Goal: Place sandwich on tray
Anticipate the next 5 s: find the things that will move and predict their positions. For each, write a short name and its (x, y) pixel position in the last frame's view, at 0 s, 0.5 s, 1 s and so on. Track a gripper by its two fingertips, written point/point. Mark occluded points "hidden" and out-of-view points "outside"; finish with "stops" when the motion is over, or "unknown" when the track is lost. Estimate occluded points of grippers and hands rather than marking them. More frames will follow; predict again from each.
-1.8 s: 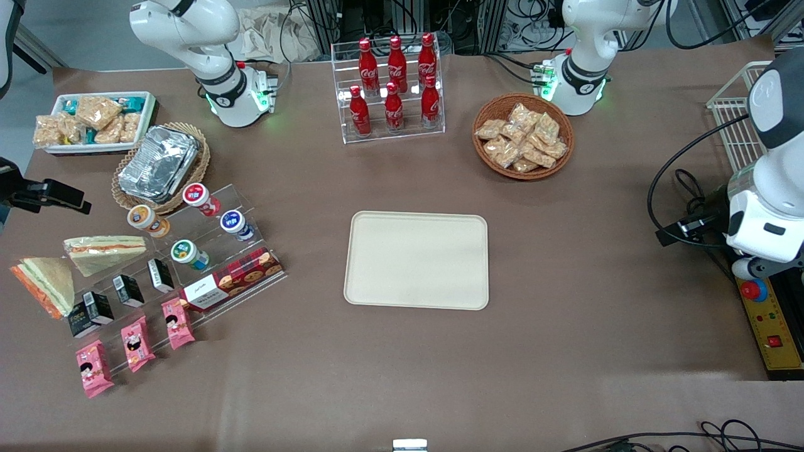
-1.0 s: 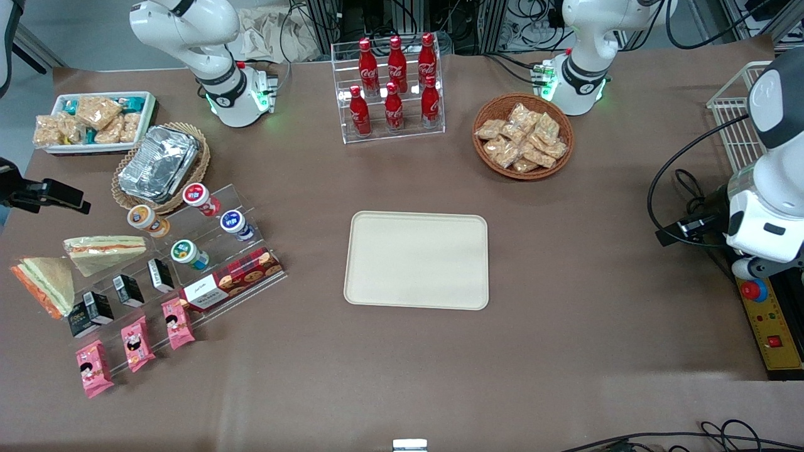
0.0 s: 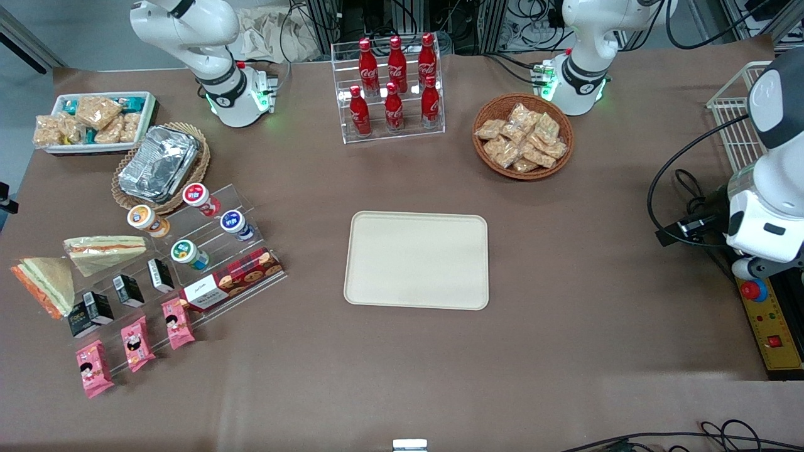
wrapped triangular sandwich: (45, 285) (45, 285) (45, 285) (45, 285) (45, 285) (45, 285) (39, 281) (30, 277) (55, 275) (137, 274) (206, 275)
gripper: outside/(15, 210) outside/(16, 229) outside/(40, 254) (8, 276)/(46, 260) (17, 280)/(53, 264) (33, 279)/(56, 270) (19, 284)/(31, 279) outside/(5, 272) (40, 260)/(51, 259) (145, 258)/(154, 262) (204, 261)/(212, 267)

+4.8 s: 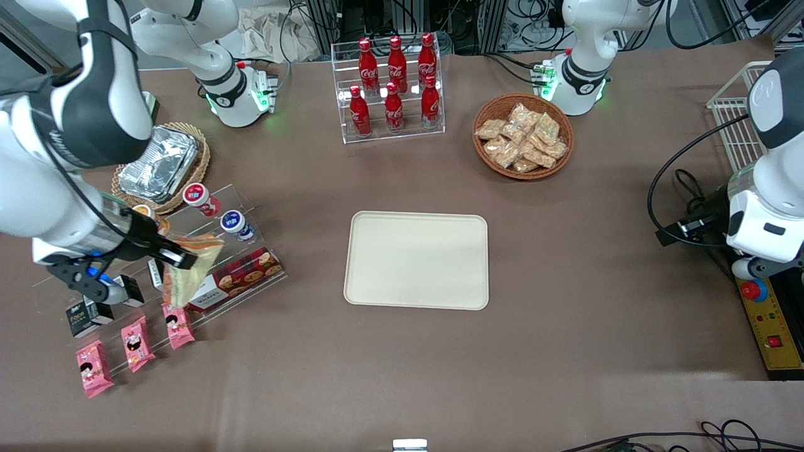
wrapped triangular sandwich: (188, 270) (242, 285) (296, 299) (353, 306) (406, 293) (415, 285) (418, 278) (416, 280) (413, 283) (411, 285) (406, 285)
gripper: (187, 257)/(195, 262) (227, 267)/(235, 273) (282, 277)/(292, 280) (345, 282)/(356, 279) (391, 278)/(399, 272) (392, 280)/(396, 271) (403, 273)/(404, 264) (403, 273)/(405, 263) (401, 283)/(403, 271) (398, 291)/(399, 275) (395, 302)/(399, 270)

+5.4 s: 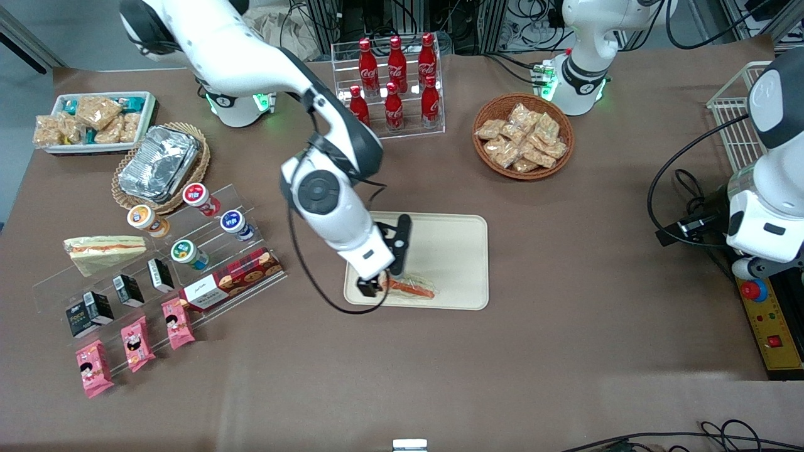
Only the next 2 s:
gripper: (379, 289)/(386, 253) (304, 297)/(329, 263) (195, 303)/(238, 286) (107, 270)/(156, 264) (33, 229)/(81, 227)

